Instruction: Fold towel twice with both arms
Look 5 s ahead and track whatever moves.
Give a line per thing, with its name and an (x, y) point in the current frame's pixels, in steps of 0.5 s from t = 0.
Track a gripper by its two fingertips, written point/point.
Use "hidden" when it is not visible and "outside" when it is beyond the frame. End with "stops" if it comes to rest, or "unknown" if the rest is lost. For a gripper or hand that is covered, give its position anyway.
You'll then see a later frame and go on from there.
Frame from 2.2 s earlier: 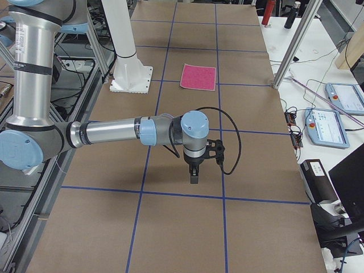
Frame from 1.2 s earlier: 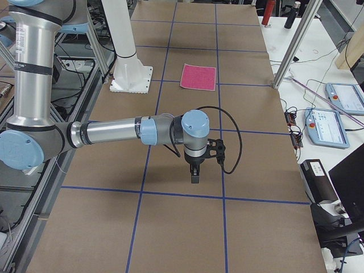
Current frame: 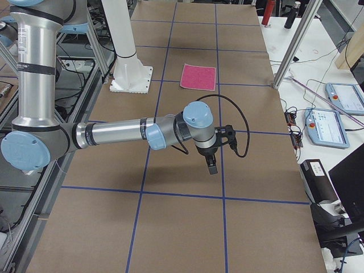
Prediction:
robot's left gripper: outside (214, 5)/(211, 8) (207, 23)/(206, 24) (199, 41)/(201, 42) (190, 55)/(193, 56) (188, 62)/(191, 63) (187, 66)/(191, 67) (187, 66)/(190, 68) (185, 67)/(187, 69) stops
robot's right gripper: (210, 151)/(214, 170) (213, 136)/(215, 154) (211, 112)/(209, 129) (202, 96)/(195, 110) (192, 89)/(184, 101) (190, 81)/(181, 92) (187, 77)/(178, 88) stops

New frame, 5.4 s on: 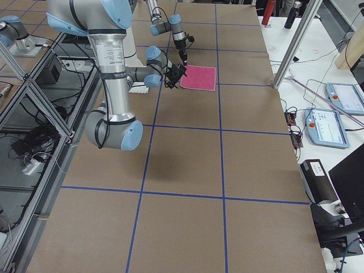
robot's right gripper: (186, 77)/(178, 88) (186, 79)/(177, 89) (185, 81)/(177, 91) (186, 80)/(178, 89) (186, 82)/(180, 88) (186, 83)/(181, 87) (186, 84)/(182, 87) (185, 83)/(181, 87) (184, 84)/(182, 86) (184, 83)/(184, 83) (183, 80)/(183, 80)

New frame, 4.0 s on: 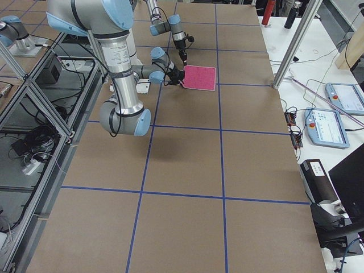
robot's left gripper: (185, 67)/(185, 67) (185, 67)/(185, 67) (184, 65)/(184, 65) (182, 62)/(182, 62) (183, 67)/(183, 67) (188, 66)/(188, 66) (194, 64)/(194, 64) (197, 65)/(197, 65) (199, 65)/(199, 65) (200, 66)/(200, 66) (201, 68)/(201, 68)
robot's right gripper: (184, 84)/(182, 86) (184, 83)/(184, 83) (183, 80)/(183, 80) (182, 80)/(182, 80) (186, 83)/(186, 83) (192, 83)/(192, 83) (194, 85)/(194, 85) (196, 85)/(196, 85) (200, 85)/(200, 85) stops

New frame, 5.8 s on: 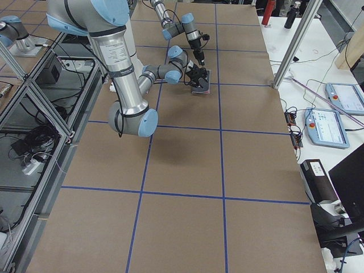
robot's left gripper: (201, 67)/(203, 67) (203, 65)/(206, 65) (198, 63)/(203, 64) (196, 65)/(200, 66) (195, 67)/(199, 69) (193, 70)/(196, 71) stops
robot's right gripper: (206, 83)/(204, 87) (211, 78)/(203, 88) (218, 82)/(211, 92) (228, 91)/(224, 102) (231, 100)/(231, 112) stops

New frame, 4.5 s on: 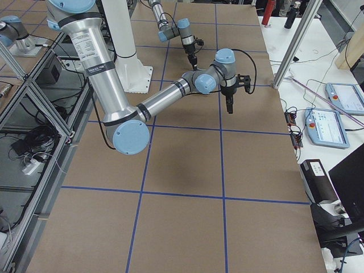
robot's left gripper: (194, 71)/(196, 72) (195, 70)/(195, 70) (194, 65)/(194, 65) (194, 64)/(194, 64) (196, 68)/(196, 68) (199, 76)/(199, 76) (198, 82)/(198, 82) (195, 83)/(196, 83) (194, 83)/(194, 84) (193, 79)/(194, 83) (199, 67)/(199, 72)
robot's right gripper: (230, 100)/(231, 113) (231, 100)/(231, 113) (231, 101)/(231, 113) (231, 101)/(231, 113) (231, 100)/(232, 113) (231, 100)/(232, 113) (231, 101)/(232, 113) (231, 101)/(232, 113) (231, 101)/(231, 113) (231, 101)/(232, 113) (233, 109)/(234, 122)

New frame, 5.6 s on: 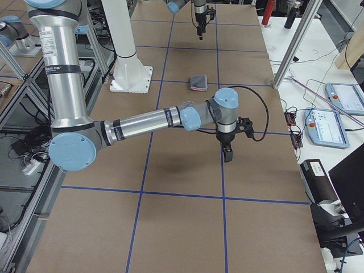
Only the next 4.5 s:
robot's left gripper: (204, 35)/(201, 41) (208, 14)/(203, 20) outside/(203, 4) outside/(199, 1) outside stops
robot's right gripper: (222, 146)/(226, 162) (202, 171)/(207, 190) (190, 182)/(191, 202) (189, 181)/(191, 201) (191, 176)/(192, 197) (189, 179)/(190, 200) stops

